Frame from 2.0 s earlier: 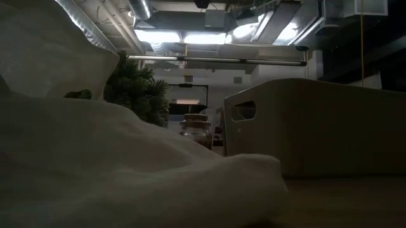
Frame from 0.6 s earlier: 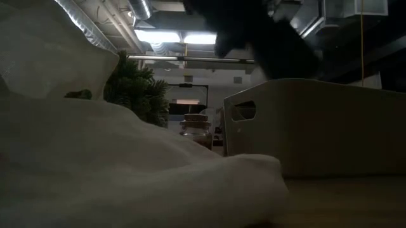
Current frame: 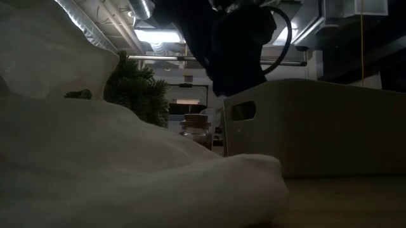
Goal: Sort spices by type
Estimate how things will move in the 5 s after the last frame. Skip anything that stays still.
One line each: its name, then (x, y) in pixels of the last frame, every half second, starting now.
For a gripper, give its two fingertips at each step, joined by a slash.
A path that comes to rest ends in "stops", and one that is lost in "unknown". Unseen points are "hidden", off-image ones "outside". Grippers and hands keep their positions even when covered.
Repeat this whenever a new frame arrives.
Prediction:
left gripper: (236, 127)/(255, 125) (232, 127)/(263, 125) (213, 38)/(260, 34) outside (189, 22)/(216, 22) (192, 37)/(211, 37) (196, 53)/(207, 52) (199, 64)/(204, 61) stops
right gripper: outside outside outside outside (282, 45)/(289, 46) (274, 75)/(284, 76) (267, 104)/(278, 105) (262, 126)/(274, 128) (262, 126)/(274, 128) (263, 126)/(274, 128) (261, 109)/(273, 111)

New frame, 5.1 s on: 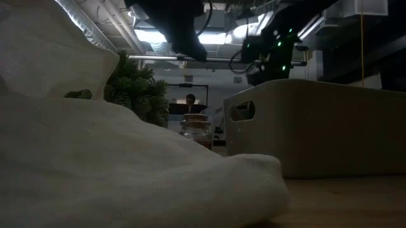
glass jar of brown spice: hidden (266, 72) (271, 46) (259, 20) (255, 2) hidden hidden hidden hidden hidden hidden
left gripper: (199, 61)/(206, 59) (192, 35)/(224, 35) (200, 32)/(232, 28) (204, 23)/(241, 18) outside outside outside outside outside outside outside
right gripper: (261, 103)/(272, 105) (261, 80)/(273, 75) (266, 51)/(280, 49) (255, 36)/(271, 32) outside outside outside outside outside outside outside

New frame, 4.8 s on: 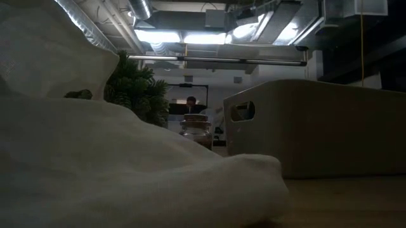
glass jar of brown spice: hidden hidden hidden hidden hidden hidden hidden (226, 3) (225, 3) (225, 3) (234, 6)
left gripper: outside outside outside outside outside outside (185, 18)/(225, 9) (187, 24)/(228, 17) (187, 24)/(227, 18) (185, 24)/(227, 19) (183, 26)/(225, 22)

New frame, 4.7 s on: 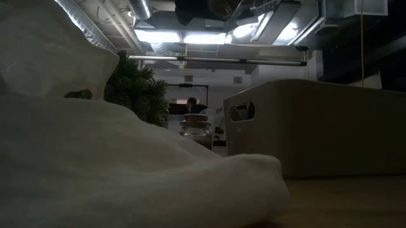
glass jar of brown spice: (226, 4) (239, 8) (252, 13) hidden hidden hidden hidden hidden hidden hidden hidden
left gripper: (185, 25)/(226, 20) (181, 26)/(224, 24) (178, 28)/(221, 28) (175, 30)/(215, 31) (173, 31)/(214, 33) (173, 31)/(214, 32) (173, 31)/(214, 32) (173, 32)/(214, 32) (173, 32)/(214, 32) (173, 31)/(215, 31) (171, 29)/(213, 29)

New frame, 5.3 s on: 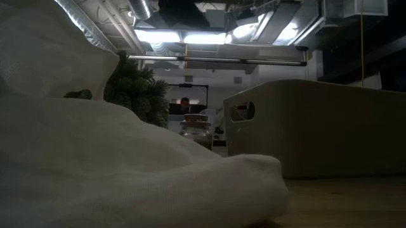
corked glass jar of orange-brown spice: (195, 139) (195, 139) (195, 139) (195, 139) (195, 139) (195, 139) (195, 139) (192, 112) (203, 75) (270, 22) hidden
left gripper: (170, 27)/(209, 28) outside outside outside (96, 44)/(105, 42) (96, 44)/(105, 43) (96, 44)/(105, 43) (96, 44)/(105, 43) (96, 44)/(105, 43) (94, 44)/(102, 42) outside
right gripper: outside outside outside outside (179, 103)/(188, 101) (193, 123)/(198, 120) (196, 135)/(199, 130) (192, 108)/(196, 105) (188, 79)/(192, 79) outside outside

